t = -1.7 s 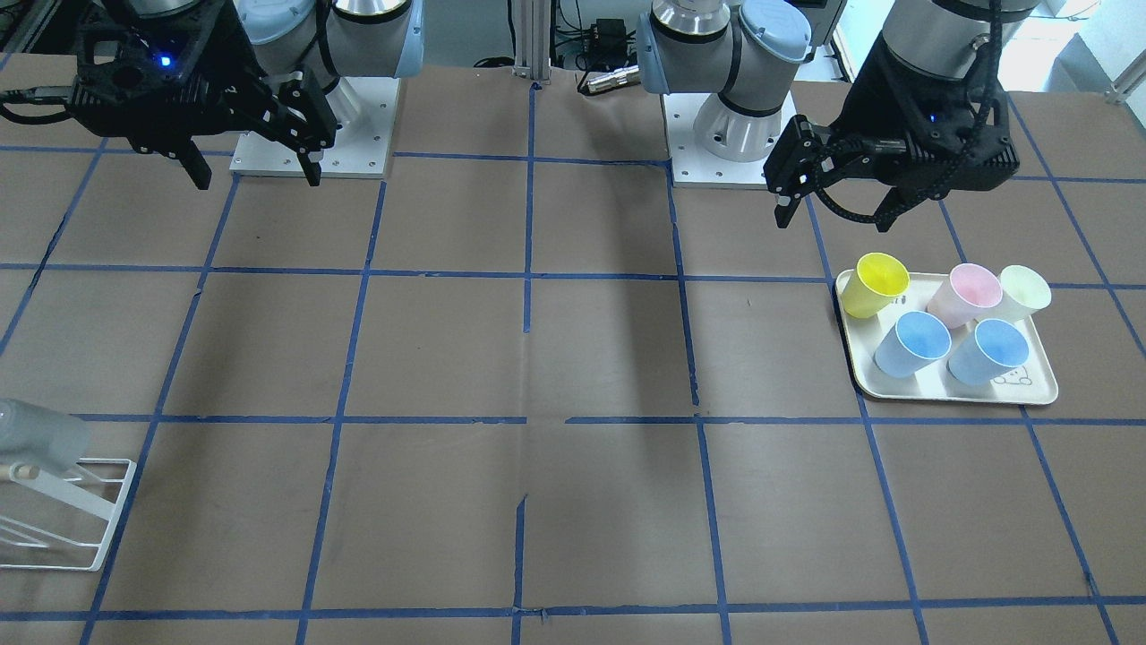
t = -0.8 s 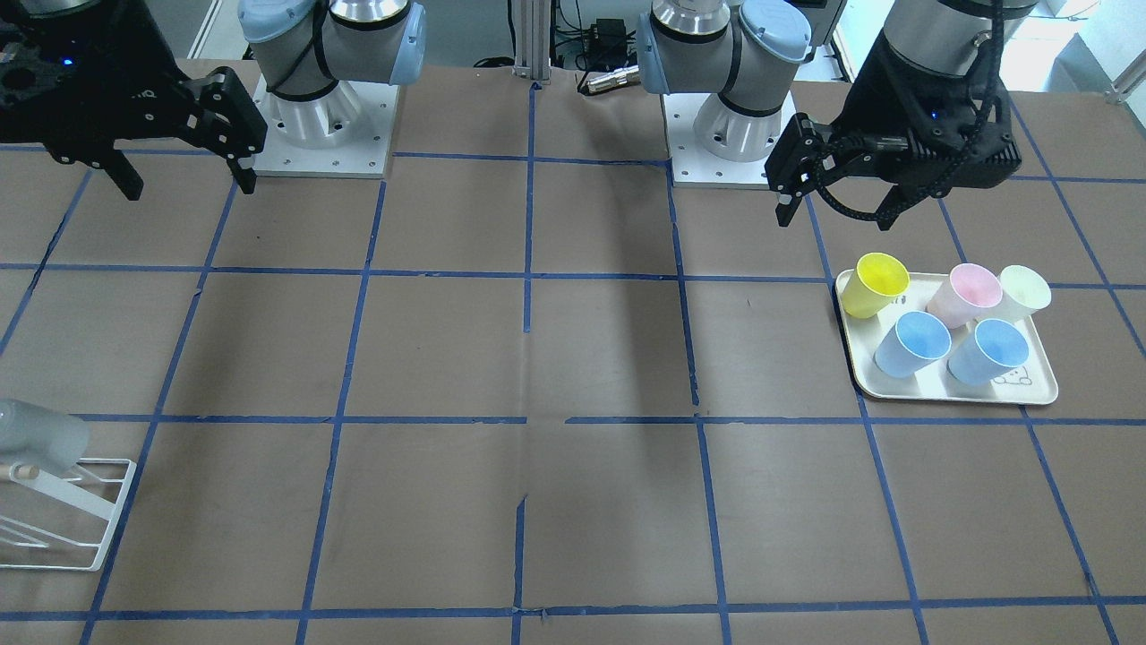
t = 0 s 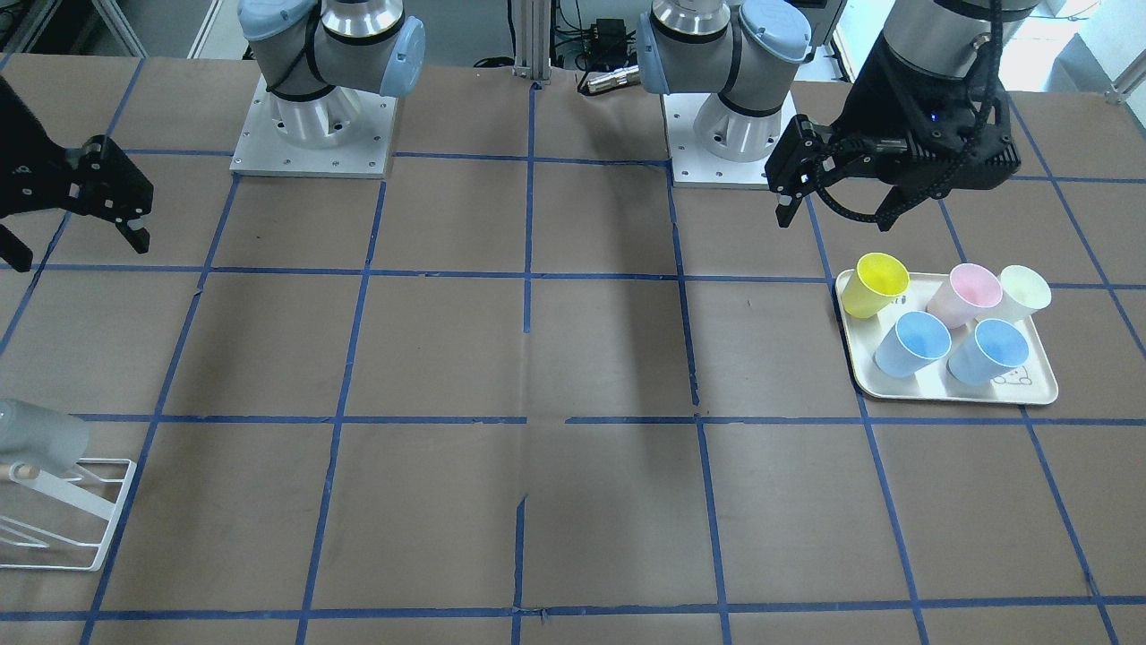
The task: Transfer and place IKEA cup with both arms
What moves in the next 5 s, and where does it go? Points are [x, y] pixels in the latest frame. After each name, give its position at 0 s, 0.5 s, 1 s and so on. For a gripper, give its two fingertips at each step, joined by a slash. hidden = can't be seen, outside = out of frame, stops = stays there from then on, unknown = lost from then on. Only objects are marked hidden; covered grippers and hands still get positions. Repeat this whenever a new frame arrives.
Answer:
robot's right gripper: [140, 245]/[33, 263] [123, 299]/[21, 332] [100, 327]/[9, 372] [63, 362]/outside [60, 382]/outside [67, 392]/outside [66, 396]/outside [58, 404]/outside [61, 409]/outside [65, 411]/outside [68, 413]/outside

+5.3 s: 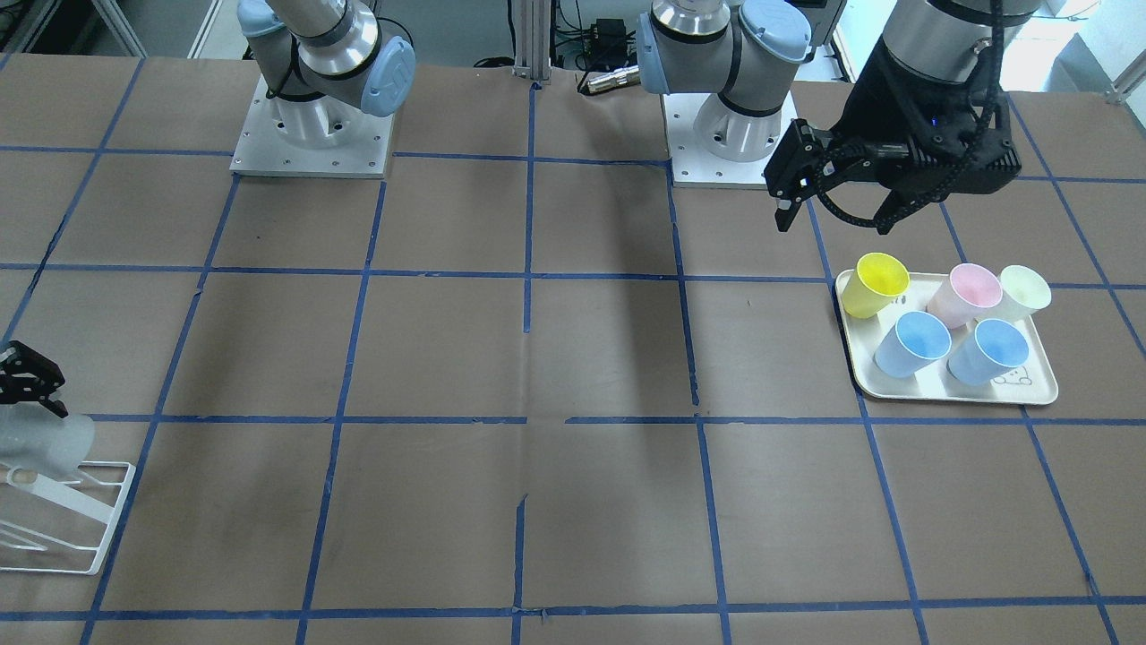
pale grey cup: [43, 439] [43, 441] [42, 442] [37, 441] [30, 432] [21, 418] [12, 393] [34, 355] [141, 304] [248, 252] [363, 191]
robot's left gripper: [874, 229]/[784, 226] [873, 229]/[784, 226] [874, 230]/[784, 227] [874, 229]/[784, 226] [874, 230]/[784, 226] [876, 229]/[786, 226] [879, 231]/[788, 227] [884, 233]/[792, 230] [896, 235]/[811, 229] [887, 229]/[822, 206] [809, 242]/[785, 196]
robot's right gripper: [62, 411]/outside [58, 410]/outside [53, 416]/outside [44, 417]/outside [37, 410]/outside [22, 390]/outside [6, 359]/outside [0, 312]/outside [69, 245]/[1, 285] [217, 201]/[167, 257] [366, 141]/[332, 211]

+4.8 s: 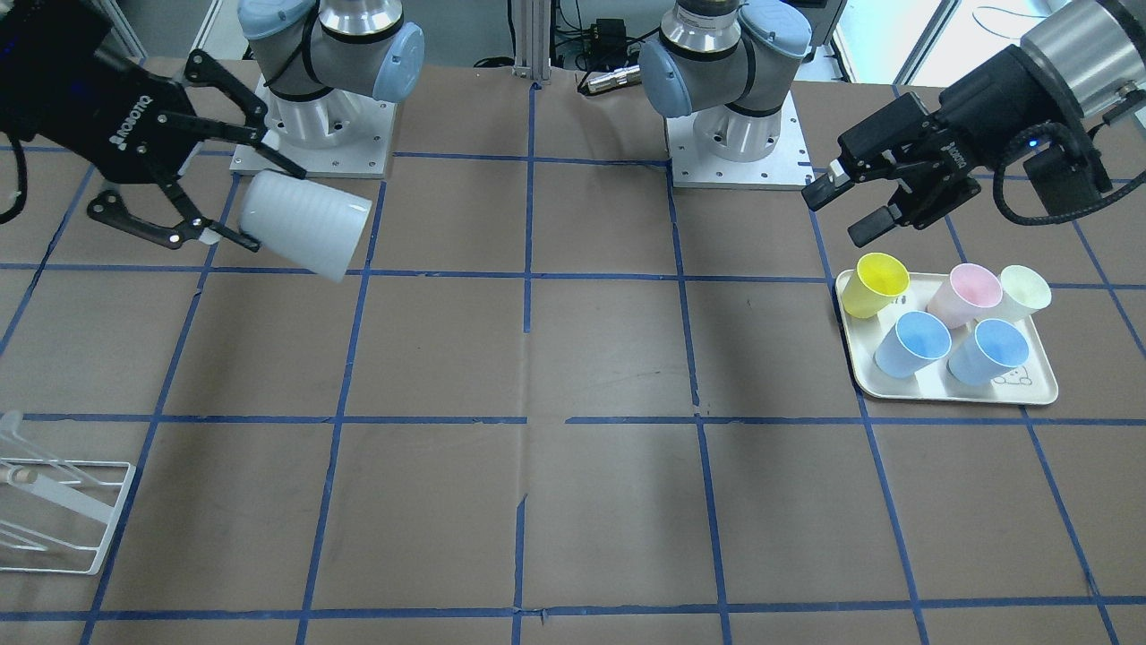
pale grey cup: [306, 224] [430, 153] [521, 100] [539, 88] [557, 76] [561, 88] [561, 104] stops
robot's left gripper: [850, 237]/[807, 203] [777, 236]/[777, 171] [685, 182]/[694, 86] [631, 143]/[638, 37] [625, 126]/[630, 20] [610, 106]/[614, 8] [599, 86]/outside [578, 94]/outside [574, 113]/[577, 15] [566, 99]/[567, 19] [558, 66]/[558, 54]
robot's right gripper: [303, 172]/[262, 237] [442, 95]/[418, 169] [510, 31]/[495, 105] [525, 11]/[512, 85] [528, 14]/[516, 88] [530, 30]/[518, 105] [530, 49]/[518, 124] stops

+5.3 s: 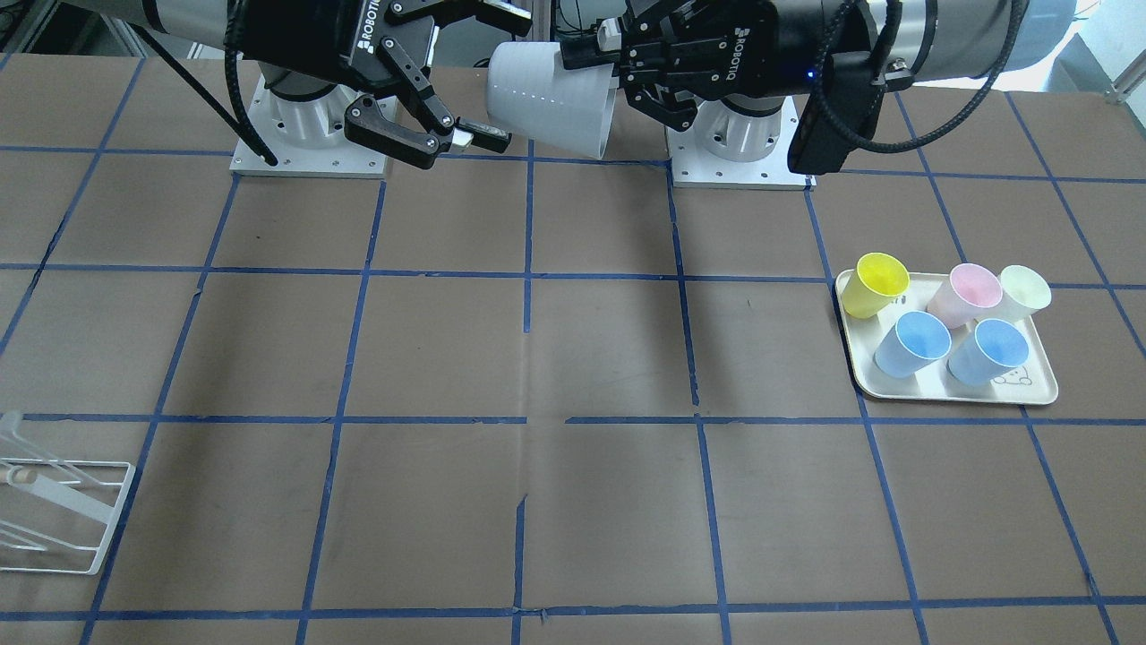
pale grey cup: [552, 97] [679, 144] [807, 191] [934, 238] [1044, 263] [1125, 287] [1109, 312] [1094, 331] [1081, 336] [1067, 341] [1056, 344]
robot's left gripper: [559, 61]/[558, 54] [587, 76]/[586, 70] [729, 192]/[727, 189] [907, 239]/[903, 239] [1041, 227]/[1037, 227] [1127, 278]/[1123, 278] [1110, 313]/[1106, 312] [1074, 326]/[1070, 325] [1046, 331]/[1042, 330] [1037, 334]/[1034, 333] [1032, 338]/[1027, 337]
robot's right gripper: [524, 21]/[506, 124] [520, 24]/[499, 131] [481, 95]/[442, 188] [399, 165]/[336, 232] [315, 165]/[226, 204] [300, 178]/[203, 190] [284, 208]/[187, 207] [291, 205]/[195, 206] [276, 208]/[178, 205] [291, 204]/[194, 201] [292, 208]/[195, 206]

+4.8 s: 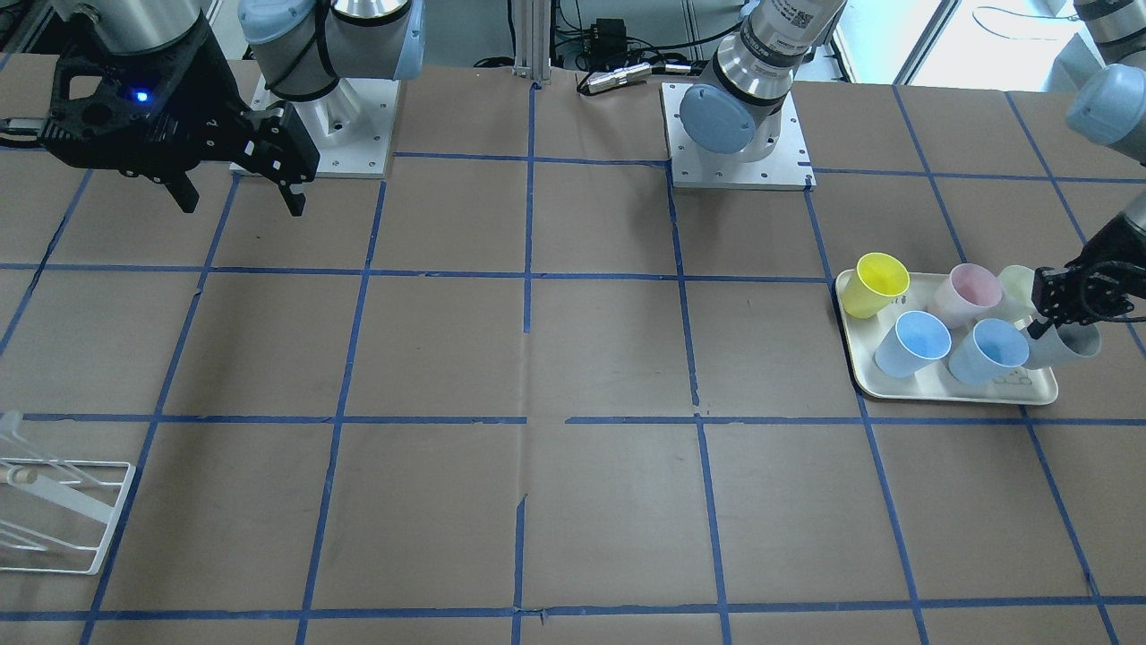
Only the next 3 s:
pale grey cup: [1060, 344] [1051, 345] [1043, 345] [1034, 346] stops
robot's left gripper: [1033, 337]/[1030, 336] [1038, 341]/[1021, 335] [1074, 338]/[1022, 323] [1093, 337]/[1028, 325] [1022, 337]/[945, 332] [920, 272]/[833, 271] [863, 235]/[773, 234]

